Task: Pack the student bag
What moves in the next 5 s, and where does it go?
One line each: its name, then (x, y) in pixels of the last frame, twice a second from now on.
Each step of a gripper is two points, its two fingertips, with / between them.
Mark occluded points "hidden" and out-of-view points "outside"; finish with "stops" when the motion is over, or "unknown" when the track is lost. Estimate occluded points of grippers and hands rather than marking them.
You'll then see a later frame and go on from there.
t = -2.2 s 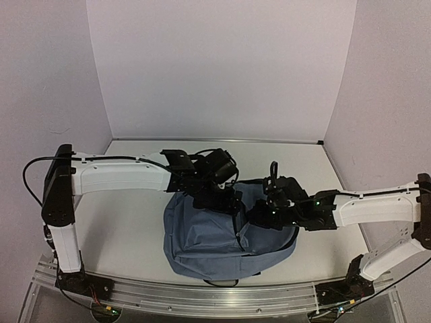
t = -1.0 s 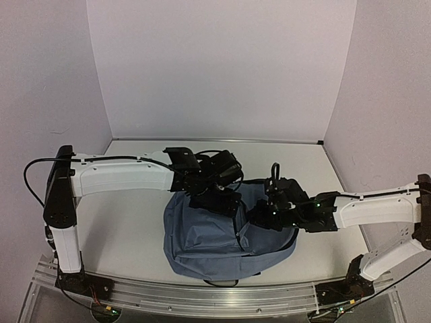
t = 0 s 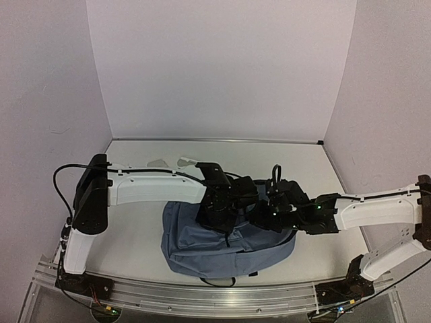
beige snap wallet: (159, 169) hidden (159, 169) hidden (159, 169) (159, 169) (159, 169) (161, 167) (156, 165) (189, 140) (225, 159)
left gripper: (228, 232)/(231, 229) (219, 217)/(221, 215) (202, 211)/(206, 206) (182, 186)/(193, 174) (139, 161)/(157, 145) (140, 177)/(150, 164) (149, 178)/(156, 169) (153, 174)/(156, 171) (149, 167)/(150, 165) (179, 144)/(179, 141) (212, 162)/(212, 160)
right gripper: (250, 221)/(248, 217) (244, 218)/(241, 214) (244, 217)/(242, 213) (256, 222)/(254, 218) (257, 223)/(255, 219) (257, 223)/(255, 219) (257, 223)/(255, 219) (257, 222)/(255, 218) (257, 214)/(249, 201) (257, 181)/(247, 174) (247, 179)/(239, 170)

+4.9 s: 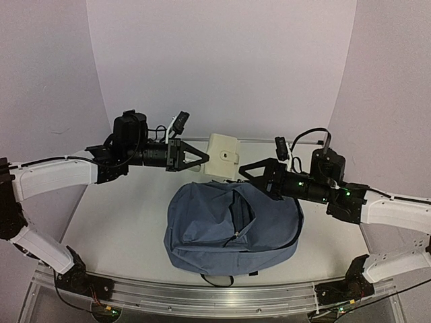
beige snap wallet: (222, 156) (238, 173) (253, 186) (248, 205) (247, 206) (248, 207) (248, 207) (246, 209) (243, 211) (236, 210) (235, 212)
left gripper: (209, 159)/(209, 157) (225, 174)/(225, 172) (213, 176)/(227, 172) (234, 195)/(242, 190) (231, 213)/(237, 203) (232, 214)/(237, 207) (232, 215)/(235, 212) (227, 210)/(230, 207) (226, 214)/(229, 211) stops
right gripper: (248, 180)/(238, 170) (243, 174)/(242, 171) (250, 182)/(252, 180) (244, 203)/(246, 201) (243, 203)/(246, 201) (244, 204)/(246, 202) (244, 205)/(246, 203) (242, 207)/(244, 205) (238, 209)/(241, 206) (231, 207)/(233, 204) (241, 207)/(231, 201)

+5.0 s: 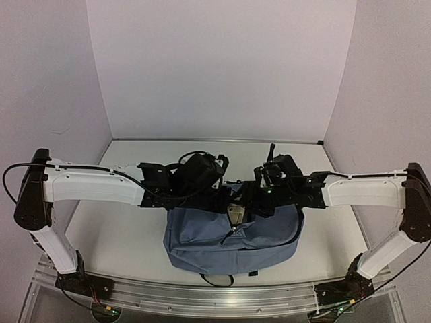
left gripper: (224, 213)/(228, 209) (224, 213)/(228, 210) (224, 213)/(228, 210) (224, 213)/(228, 209) (224, 213)/(228, 209) (218, 204)/(225, 199) (205, 188)/(220, 180) (175, 173)/(191, 165) (176, 163)/(189, 157) (186, 161)/(196, 158) (185, 168)/(196, 166)
right gripper: (241, 207)/(231, 200) (233, 214)/(234, 211) (231, 215)/(232, 212) (229, 216)/(229, 212) (227, 217)/(226, 213) (235, 212)/(231, 206) (255, 203)/(242, 193) (264, 196)/(253, 186) (267, 193)/(257, 183) stops

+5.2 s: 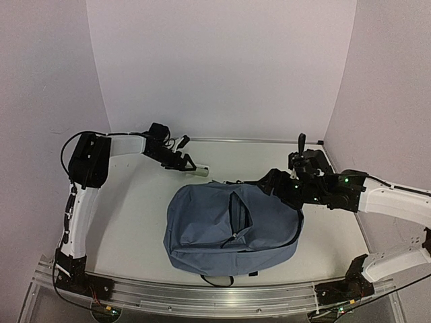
pale green stapler: (197, 170) (196, 170) (196, 170) (196, 171) (198, 172) (201, 174) (196, 170) (200, 145) (219, 180) (227, 190) (233, 197)
left gripper: (185, 170)/(196, 169) (185, 165)/(197, 162) (187, 165)/(200, 162) (188, 167)/(201, 165) (189, 173)/(201, 170) (194, 182)/(201, 178) (191, 178)/(197, 174) (197, 152)/(203, 148) (218, 186)/(220, 182) (225, 195)/(227, 191) (230, 202)/(233, 198)
right gripper: (267, 193)/(257, 183) (267, 195)/(257, 186) (267, 196)/(257, 187) (267, 197)/(256, 187) (267, 197)/(256, 188) (269, 198)/(258, 188) (269, 198)/(258, 188) (258, 184)/(248, 176) (243, 183)/(235, 177) (239, 189)/(233, 184) (236, 188)/(236, 184)

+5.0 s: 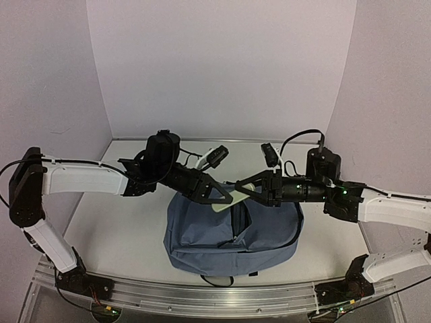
pale green stapler: (234, 197) (254, 200) (260, 202) (257, 202) (262, 198) (249, 204) (232, 210) (232, 215) (231, 219) (230, 219) (226, 219)
left gripper: (230, 203)/(233, 199) (214, 199)/(224, 194) (215, 197)/(228, 192) (232, 199)/(239, 194) (227, 212)/(232, 207) (222, 213)/(226, 210) (220, 210)/(223, 207) stops
right gripper: (236, 188)/(236, 184) (253, 192)/(255, 189) (257, 195)/(259, 193) (253, 194)/(256, 192) (259, 190)/(261, 187) (244, 198)/(247, 195) (224, 208)/(227, 203) (234, 205)/(228, 197) (241, 206)/(232, 199) (240, 214)/(236, 209) (235, 215)/(233, 212)

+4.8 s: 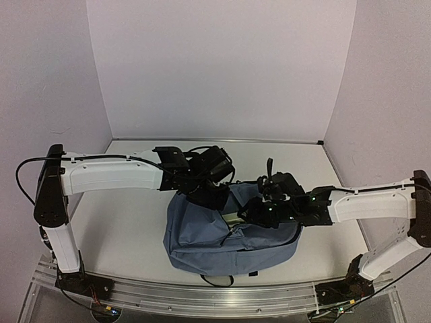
blue backpack: (232, 227) (225, 229) (222, 230) stops
pale green stapler: (229, 219) (219, 218) (218, 220) (217, 221) (216, 221) (215, 220) hidden (214, 218) (214, 218) (214, 218) hidden
left gripper: (220, 210)/(223, 207) (218, 211)/(221, 208) (217, 211)/(220, 209) (216, 212)/(219, 209) (215, 211)/(218, 209) (214, 211)/(217, 208) (213, 209)/(216, 207) (216, 208)/(223, 205) (219, 209)/(232, 203) (162, 216)/(186, 209) (145, 245)/(162, 239)
right gripper: (239, 217)/(237, 213) (226, 212)/(224, 208) (223, 214)/(222, 210) (223, 216)/(221, 212) (222, 221)/(220, 217) (219, 224)/(217, 220) (212, 222)/(210, 218) (238, 212)/(230, 199) (257, 212)/(245, 195) (214, 242)/(206, 232) (203, 251)/(197, 245)

